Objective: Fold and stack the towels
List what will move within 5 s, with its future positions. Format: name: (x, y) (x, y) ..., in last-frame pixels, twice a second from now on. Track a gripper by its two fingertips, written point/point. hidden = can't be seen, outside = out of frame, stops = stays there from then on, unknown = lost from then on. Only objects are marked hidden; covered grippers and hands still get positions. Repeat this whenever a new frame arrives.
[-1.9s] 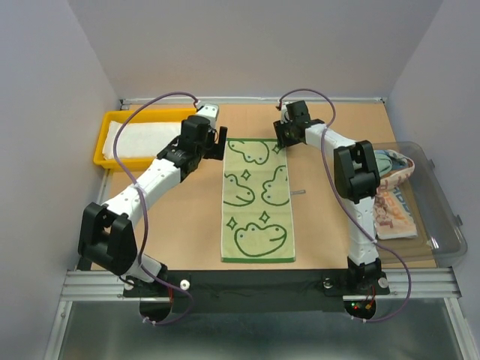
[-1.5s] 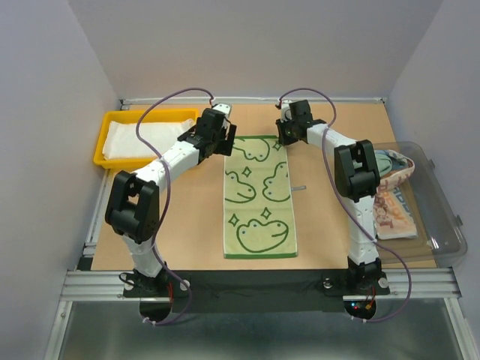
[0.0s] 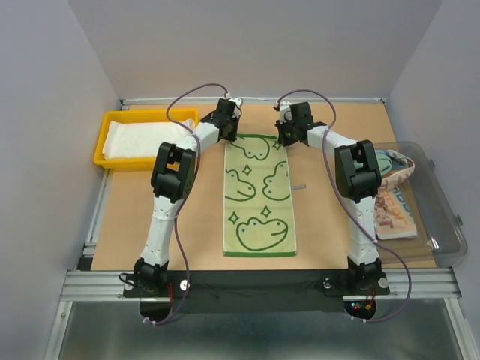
green patterned towel: (259, 196) (257, 192) (257, 173) (257, 178) (257, 187) (257, 192) (257, 196) stops
robot's left gripper: (229, 137)/(233, 138) (228, 131)/(228, 131) (228, 115)/(228, 115) (227, 129)/(227, 129) (226, 157)/(226, 157) (226, 166)/(226, 166) (227, 183)/(227, 183) (225, 177)/(225, 177) (227, 186)/(227, 186) (226, 197)/(227, 197) (213, 194)/(231, 195)
robot's right gripper: (280, 142)/(280, 142) (282, 135)/(282, 135) (283, 120)/(283, 120) (289, 132)/(289, 132) (289, 161)/(289, 161) (291, 169)/(291, 169) (291, 188)/(291, 188) (288, 191)/(288, 191) (290, 197)/(290, 197) (289, 200)/(290, 200) (284, 203)/(293, 202)

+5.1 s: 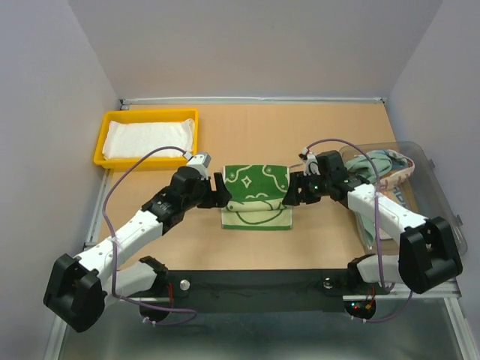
green patterned towel: (257, 197) (257, 197) (257, 198) (257, 202) (257, 207) (257, 212) (257, 212) (257, 212) (258, 212) (258, 211) (261, 205)
robot's left gripper: (211, 195)/(230, 196) (179, 173)/(202, 172) (173, 172)/(196, 170) (173, 172)/(196, 171) (177, 173)/(199, 173) (200, 185)/(219, 185) (215, 212)/(230, 211) (224, 176)/(240, 173) (230, 171)/(244, 168) (222, 164)/(237, 161) (231, 200)/(243, 199)
robot's right gripper: (281, 203)/(292, 201) (254, 200)/(264, 191) (253, 209)/(261, 199) (254, 222)/(261, 212) (256, 250)/(262, 240) (263, 229)/(273, 222) (288, 208)/(298, 207) (289, 187)/(298, 189) (288, 178)/(296, 181) (289, 167)/(299, 169) (281, 199)/(286, 199)

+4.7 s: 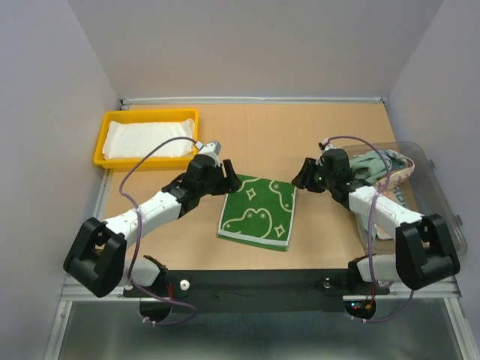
green patterned towel: (258, 211) (263, 201) (269, 190) stops
robot's left gripper: (225, 183)/(240, 182) (234, 203)/(245, 201) (235, 180)/(250, 176) (232, 208)/(245, 205) (236, 215)/(245, 213) (237, 214)/(247, 212) (238, 213)/(248, 211) (235, 213)/(245, 211) (241, 211)/(247, 210) (244, 211)/(244, 211) (243, 212)/(249, 211)
robot's right gripper: (290, 182)/(298, 184) (281, 202)/(286, 203) (285, 172)/(292, 173) (298, 199)/(307, 201) (299, 204)/(304, 205) (297, 201)/(301, 202) stops

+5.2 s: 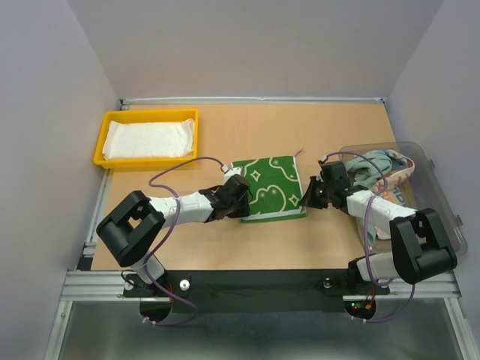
green patterned towel: (269, 189) (269, 189) (269, 191) (271, 195) (270, 196) (270, 199) (269, 199) (266, 196) stops
robot's left gripper: (243, 212)/(249, 211) (243, 212)/(243, 212) (244, 210)/(244, 210) (244, 213)/(244, 213) (245, 213)/(245, 213) (235, 226)/(248, 225) (236, 188)/(246, 186) (235, 174)/(237, 174) (223, 165)/(240, 163) (204, 147)/(227, 153) (214, 148)/(233, 156)
robot's right gripper: (298, 203)/(298, 203) (298, 203)/(298, 203) (300, 200)/(300, 200) (303, 204)/(303, 204) (306, 202)/(306, 202) (305, 219)/(310, 221) (293, 176)/(300, 177) (283, 169)/(286, 170) (289, 159)/(297, 159) (286, 162)/(292, 158) (288, 166)/(292, 164)

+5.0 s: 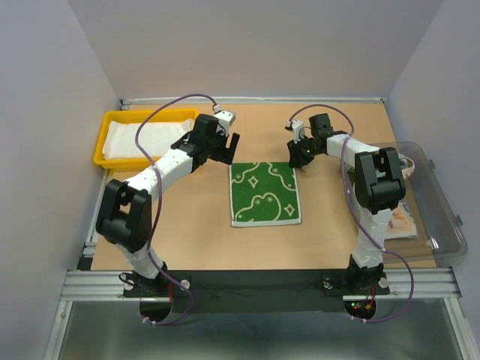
robot's left gripper: (214, 148)/(233, 156) (230, 151)/(240, 158) (229, 161)/(236, 167) (235, 164)/(235, 164) (232, 157)/(232, 157) (230, 165)/(230, 165) (232, 185)/(232, 185) (231, 186)/(231, 186) (233, 200)/(233, 200) (231, 183)/(243, 188) (233, 206)/(237, 206)
robot's right gripper: (288, 166)/(292, 164) (289, 165)/(289, 165) (289, 165)/(289, 165) (290, 165)/(290, 165) (291, 159)/(291, 159) (293, 163)/(293, 163) (293, 186)/(293, 186) (291, 193)/(291, 193) (291, 200)/(292, 200) (285, 188)/(291, 186) (281, 203)/(288, 202)

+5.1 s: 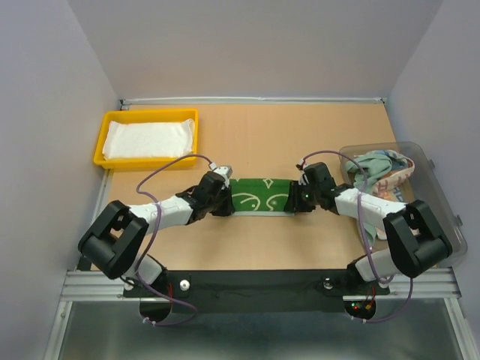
robot's left gripper: (232, 209)/(234, 210) (225, 213)/(229, 213) (223, 198)/(234, 196) (230, 202)/(230, 202) (228, 197)/(228, 197) (226, 210)/(228, 210) (199, 186)/(217, 183) (176, 184)/(196, 178) (178, 183)/(198, 178) (192, 189)/(210, 182) (219, 197)/(234, 187)
robot's right gripper: (284, 209)/(289, 209) (288, 204)/(296, 205) (291, 203)/(299, 204) (293, 206)/(293, 206) (293, 203)/(293, 203) (299, 214)/(299, 214) (258, 189)/(271, 187) (225, 212)/(235, 204) (227, 213)/(232, 209) (236, 213)/(237, 212) (233, 208)/(234, 208)

